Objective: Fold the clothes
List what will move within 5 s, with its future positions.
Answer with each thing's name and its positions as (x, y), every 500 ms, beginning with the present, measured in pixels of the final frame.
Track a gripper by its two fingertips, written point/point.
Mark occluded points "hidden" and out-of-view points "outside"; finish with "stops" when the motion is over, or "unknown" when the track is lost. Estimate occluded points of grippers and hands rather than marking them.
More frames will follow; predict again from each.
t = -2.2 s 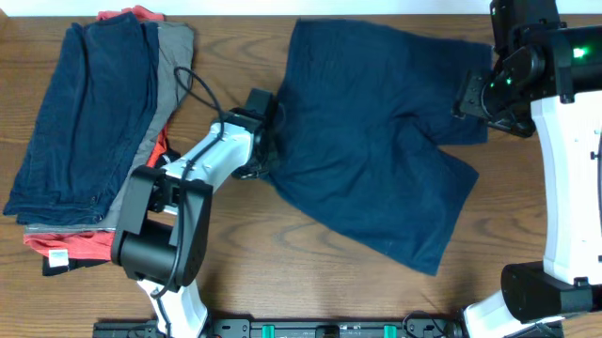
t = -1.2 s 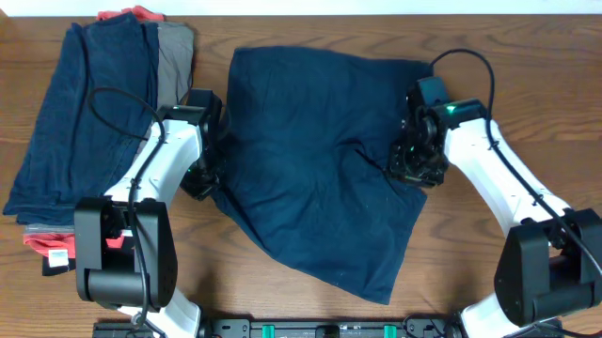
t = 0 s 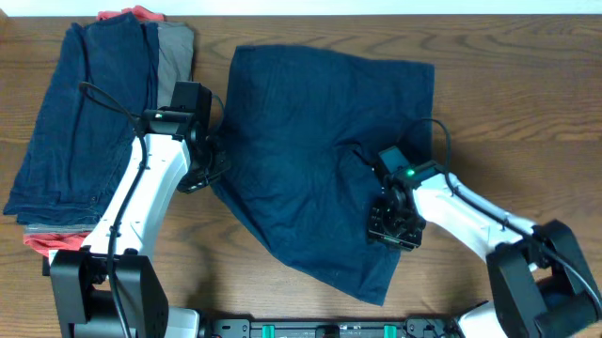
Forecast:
navy blue shorts: (319, 162) (331, 156) (335, 154) (339, 153) (340, 152) (340, 152) (340, 151) (340, 151) (339, 147) (335, 140) (332, 134)
robot's left gripper: (213, 179)/(214, 179) (236, 185)/(237, 184) (273, 189)/(274, 188) (252, 197)/(253, 196) (250, 196)/(251, 196) (250, 195)/(251, 195) (250, 195)/(251, 194) (248, 194)/(249, 194) (241, 195)/(242, 195) (235, 193)/(236, 193) (230, 199)/(231, 199)
robot's right gripper: (371, 242)/(389, 248) (400, 209)/(415, 218) (422, 169)/(438, 177) (433, 198)/(455, 211) (418, 248)/(436, 264) (417, 253)/(440, 279) (419, 256)/(438, 279) (422, 259)/(424, 261) (437, 232)/(437, 232) (471, 193)/(471, 193) (476, 168)/(476, 168)

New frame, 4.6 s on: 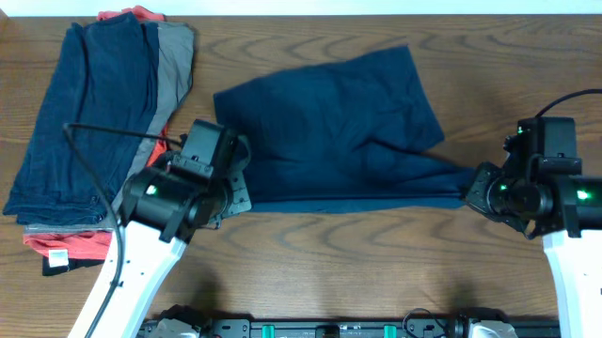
navy blue shorts: (334, 139) (331, 133) (330, 124) (330, 115) (328, 104) (326, 91) (325, 84) (325, 107) (325, 130) (320, 134) (312, 133)
robot's left gripper: (233, 198)/(234, 197) (229, 196)/(230, 196) (227, 161)/(228, 161) (219, 112)/(220, 112) (206, 78)/(207, 77) (211, 68)/(212, 68) (196, 79)/(198, 78) (191, 136)/(193, 136) (195, 159)/(196, 159) (194, 157)/(195, 156) (201, 137)/(202, 136)
robot's right gripper: (471, 194)/(471, 194) (470, 151)/(470, 151) (432, 93)/(432, 93) (415, 67)/(415, 67) (409, 50)/(409, 50) (410, 43)/(410, 43) (426, 47)/(426, 47) (441, 99)/(441, 99) (436, 91)/(436, 91) (395, 75)/(395, 75) (386, 75)/(386, 75)

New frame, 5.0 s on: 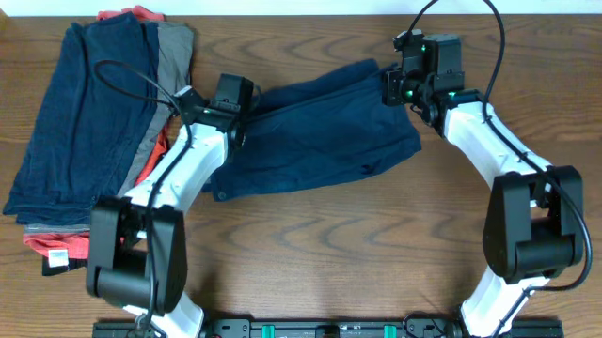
navy blue shorts: (312, 133) (310, 129) (310, 129) (310, 129) (310, 129) (310, 129) (310, 129) (326, 130) (343, 134) (350, 139) (350, 139)
robot's left gripper: (201, 137)/(202, 136) (169, 133)/(203, 107) (160, 122)/(201, 100) (179, 128)/(219, 111) (187, 139)/(226, 126) (187, 156)/(226, 144) (177, 149)/(219, 136) (177, 150)/(220, 137) (189, 157)/(229, 144) (194, 159)/(233, 146) (208, 148)/(246, 142)
robot's right gripper: (386, 75)/(386, 75) (372, 70)/(411, 64) (367, 66)/(408, 58) (356, 75)/(394, 66) (358, 87)/(397, 77) (365, 107)/(391, 101) (380, 121)/(380, 121) (408, 130)/(408, 130) (424, 142)/(424, 142) (432, 129)/(455, 139) (432, 115)/(460, 122)

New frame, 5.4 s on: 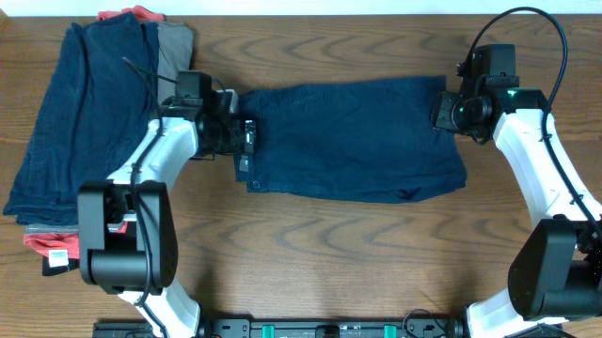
navy blue shorts: (350, 139) (361, 140) (370, 142) (358, 146) (328, 147) (311, 138) (320, 135) (340, 134) (349, 127) stops
robot's left gripper: (224, 145)/(261, 143) (239, 149)/(274, 147) (279, 157)/(280, 157) (260, 168)/(261, 167) (231, 157)/(232, 156) (221, 140)/(222, 140) (251, 136)/(252, 136) (297, 122)/(298, 122) (336, 122)/(337, 122) (357, 121)/(359, 121) (371, 120)/(372, 120)
robot's right gripper: (432, 114)/(457, 120) (433, 114)/(456, 119) (435, 114)/(452, 118) (413, 114)/(417, 114) (402, 122)/(402, 122) (391, 131)/(391, 131) stops

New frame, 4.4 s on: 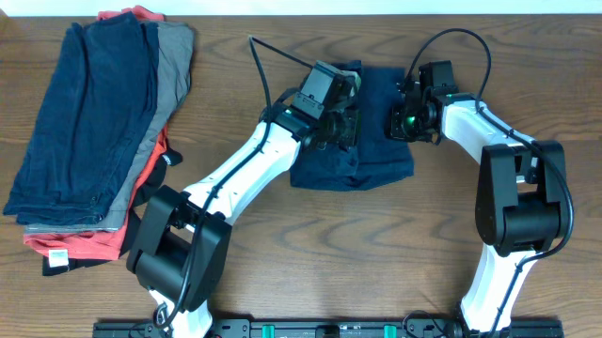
navy blue shorts: (353, 128) (352, 125) (352, 123) (351, 122) (351, 122) (351, 122) (352, 122) (354, 108) (420, 86) (472, 82) (485, 78)
robot's left gripper: (356, 124)/(357, 124) (369, 117)/(370, 117) (366, 118)/(367, 118) (352, 111)/(391, 115) (291, 86)/(335, 86) (236, 102)/(281, 95) (233, 103)/(279, 97) (236, 107)/(281, 101) stops
robot's right gripper: (387, 131)/(387, 131) (387, 131)/(387, 131) (387, 131)/(387, 131) (387, 132)/(387, 132) (399, 118)/(437, 125) (366, 134)/(403, 137) (377, 130)/(390, 133) (381, 120)/(381, 120) (449, 104)/(449, 104) (483, 104)/(483, 104) (489, 87)/(489, 87)

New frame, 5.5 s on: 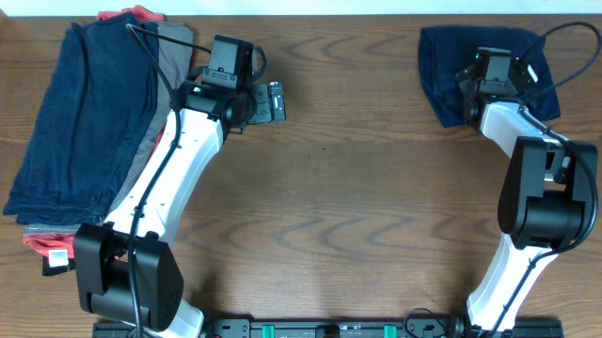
robot's right gripper: (477, 72)/(500, 105) (455, 59)/(501, 68) (436, 74)/(480, 74) (427, 93)/(459, 93) (437, 96)/(469, 97) (447, 96)/(479, 99) (432, 97)/(465, 97) (432, 99)/(471, 101) (480, 54)/(538, 53) (531, 61)/outside (517, 92)/(594, 93)

